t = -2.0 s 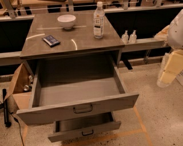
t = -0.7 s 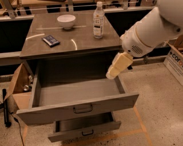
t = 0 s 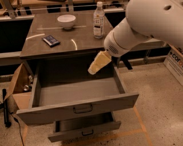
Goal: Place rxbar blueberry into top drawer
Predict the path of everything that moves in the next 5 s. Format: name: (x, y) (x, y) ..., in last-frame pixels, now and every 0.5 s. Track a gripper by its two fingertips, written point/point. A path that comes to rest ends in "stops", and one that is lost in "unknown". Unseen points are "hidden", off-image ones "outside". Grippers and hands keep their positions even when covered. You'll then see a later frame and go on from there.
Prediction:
robot gripper: (91, 72)/(107, 39) (85, 71)/(102, 41) (74, 67)/(90, 43) (66, 60)/(82, 41) (60, 56)/(72, 41) (52, 50)/(66, 35) (46, 46)/(60, 33) (43, 46)/(57, 33) (42, 46)/(56, 33) (42, 46)/(56, 34) (45, 44)/(54, 36)

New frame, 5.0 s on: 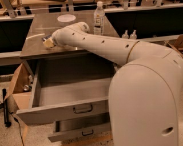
blue rxbar blueberry snack bar: (51, 41) (51, 41) (51, 41) (53, 42) (55, 43) stops
robot gripper: (45, 44)/(54, 36) (48, 42)/(51, 39) (49, 41)/(51, 39) (52, 42)/(54, 41) (60, 45)/(61, 43) (67, 49)/(68, 48) (70, 51)/(71, 50) (66, 50)/(71, 45) (56, 54)/(69, 41) (54, 51)/(67, 38) (50, 49)/(64, 35)

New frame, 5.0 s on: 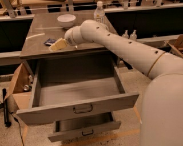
blue rxbar blueberry snack bar: (55, 43) (55, 43) (55, 43) (55, 44) (55, 44) (53, 45) (51, 45) (51, 45) (51, 45) (51, 45) (56, 43)
robot gripper: (50, 49)/(64, 35) (47, 49)/(61, 36) (47, 49)/(59, 36) (47, 49)/(59, 37) (47, 49)/(58, 38) (48, 47)/(55, 40) (49, 47)/(54, 41) (49, 47)/(54, 41) (49, 47)/(54, 41) (49, 47)/(54, 41) (54, 45)/(59, 39)

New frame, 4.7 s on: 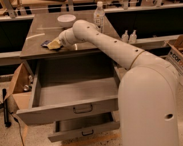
blue rxbar blueberry snack bar: (51, 45) (59, 42) (66, 39) (65, 39) (67, 40) (69, 48) (71, 56) (72, 64) (74, 73) (77, 79) (79, 83)
robot gripper: (49, 47)/(54, 41) (56, 44)/(61, 38) (63, 41)/(68, 35) (62, 42)/(67, 35) (64, 43)/(69, 36) (66, 51)/(71, 44) (68, 59)/(73, 52) (70, 67)/(75, 61) (72, 75)/(76, 70) (74, 81)/(78, 75) (77, 85)/(81, 80)

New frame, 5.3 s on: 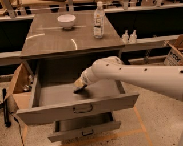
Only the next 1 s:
blue rxbar blueberry snack bar: (80, 89) (85, 93) (85, 93)
robot gripper: (75, 84)/(82, 77) (71, 80)/(84, 67) (73, 71)/(87, 58)

